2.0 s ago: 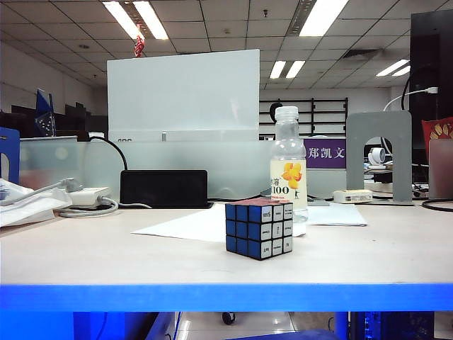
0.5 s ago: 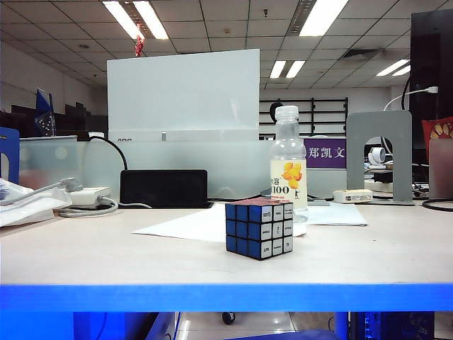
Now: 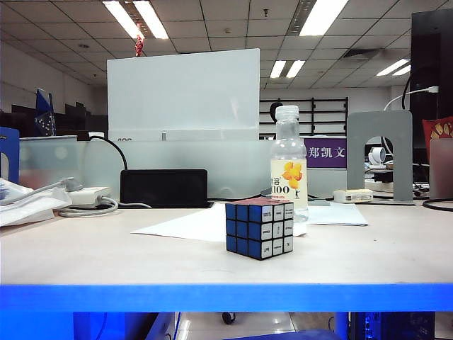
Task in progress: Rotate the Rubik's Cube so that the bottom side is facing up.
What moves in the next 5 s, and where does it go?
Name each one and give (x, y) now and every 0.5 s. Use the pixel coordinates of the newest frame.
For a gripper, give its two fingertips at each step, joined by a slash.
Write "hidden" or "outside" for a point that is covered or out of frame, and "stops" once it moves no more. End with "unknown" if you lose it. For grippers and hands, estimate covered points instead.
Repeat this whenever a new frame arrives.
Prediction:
robot's left gripper: outside outside (97, 88)/(98, 88) (137, 129)/(153, 117) (204, 164)/(229, 149) (210, 189)/(250, 169) (221, 190)/(264, 172) (224, 216)/(270, 203) (231, 226)/(275, 223) (236, 218)/(280, 215) (240, 227)/(281, 224)

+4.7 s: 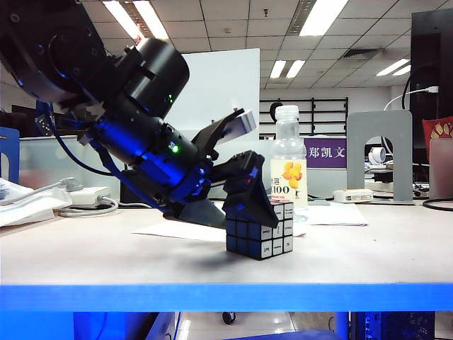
Rubik's Cube: (259, 228) (263, 220) (268, 212) (272, 201) (272, 167) (274, 133) (276, 98) (275, 66) (265, 53) (253, 38) (248, 33)
robot's left gripper: (236, 225)/(280, 223) (245, 225)/(277, 222) (247, 223)/(277, 220) (259, 206)/(288, 195) (271, 177)/(297, 156) (264, 143)/(282, 113) (269, 114)/(282, 78) (269, 84)/(276, 44) (253, 77)/(257, 36) (247, 51)/(248, 8) (245, 52)/(245, 9)
robot's right gripper: outside outside outside (445, 51)/(446, 52) (445, 47)/(445, 48) (430, 61)/(437, 66) (417, 42)/(424, 50) (386, 56)/(396, 73) (349, 52)/(357, 77) (300, 29)/(306, 63) (295, 7)/(296, 52)

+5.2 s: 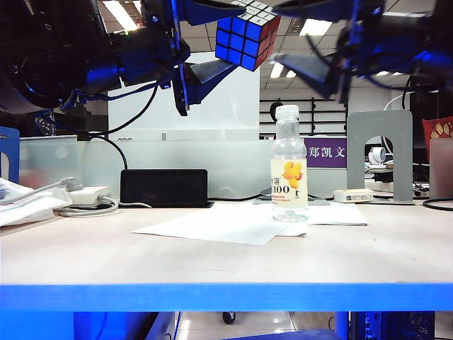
Rubik's Cube: (248, 33) (244, 39) (245, 35) (244, 34) (242, 35) (241, 34) (239, 23) (237, 17) (236, 22) (233, 7) (259, 7)
robot's left gripper: (244, 52)/(244, 10) (244, 54)/(243, 11) (242, 52)/(242, 11) (242, 52)/(242, 10) (240, 48)/(240, 7) (236, 53)/(236, 12) (234, 36)/outside (237, 36)/outside (244, 60)/outside (254, 92)/(256, 28) (248, 113)/(251, 51)
robot's right gripper: (277, 8)/(278, 53) (261, 20)/(264, 74) (251, 6)/(250, 63) (239, 6)/(239, 55) outside/(241, 48) outside/(247, 44) outside/(243, 42) outside/(243, 38) outside/(242, 38) outside/(238, 21) outside/(266, 26)

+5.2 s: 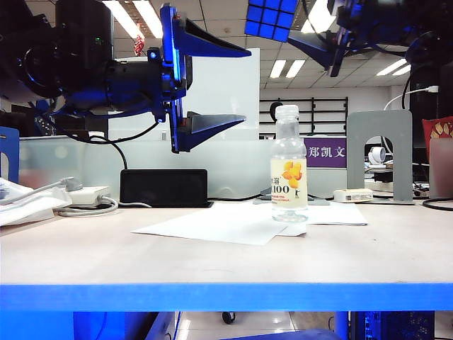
Rubik's Cube: (273, 9) (318, 17) (345, 10) (364, 9) (359, 39) (361, 59) (382, 66) (403, 66) (422, 79) (437, 119) (449, 163)
robot's left gripper: (247, 117)/(251, 55) (244, 119)/(250, 60) (240, 125)/(249, 69) (240, 125)/(249, 69) (239, 126)/(248, 70) (239, 126)/(247, 70) (241, 126)/(248, 69) stops
robot's right gripper: outside/(278, 28) (333, 4)/(327, 41) outside/(349, 19) outside/(385, 15) (363, 45)/(371, 66) (356, 51)/(375, 69) (380, 45)/(407, 61) (387, 49)/(423, 66) (423, 61)/outside (438, 109)/outside (443, 155)/outside

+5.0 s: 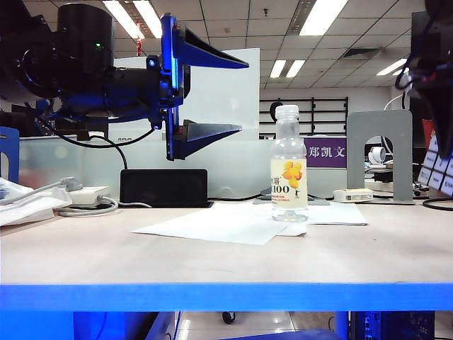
Rubik's Cube: (450, 166) (422, 192) (396, 228) stops
robot's left gripper: (244, 127)/(249, 67) (243, 127)/(249, 67) (243, 127)/(249, 67) (243, 128)/(249, 69) (243, 130)/(249, 70) (208, 128)/(218, 81) (183, 100)/(189, 64) (163, 60)/(164, 52) (114, 19)/(114, 19) outside outside
robot's right gripper: (444, 157)/outside (405, 179)/(447, 183) (335, 161)/(378, 167) (345, 166)/(390, 171) (323, 156)/(371, 164) (302, 69)/(328, 78) (316, 51)/(338, 60) (338, 5)/(353, 13) outside outside (444, 17)/outside

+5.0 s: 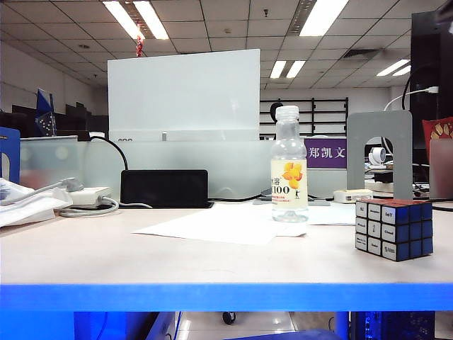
robot's right gripper: (438, 15)/outside outside outside outside outside outside outside outside stops

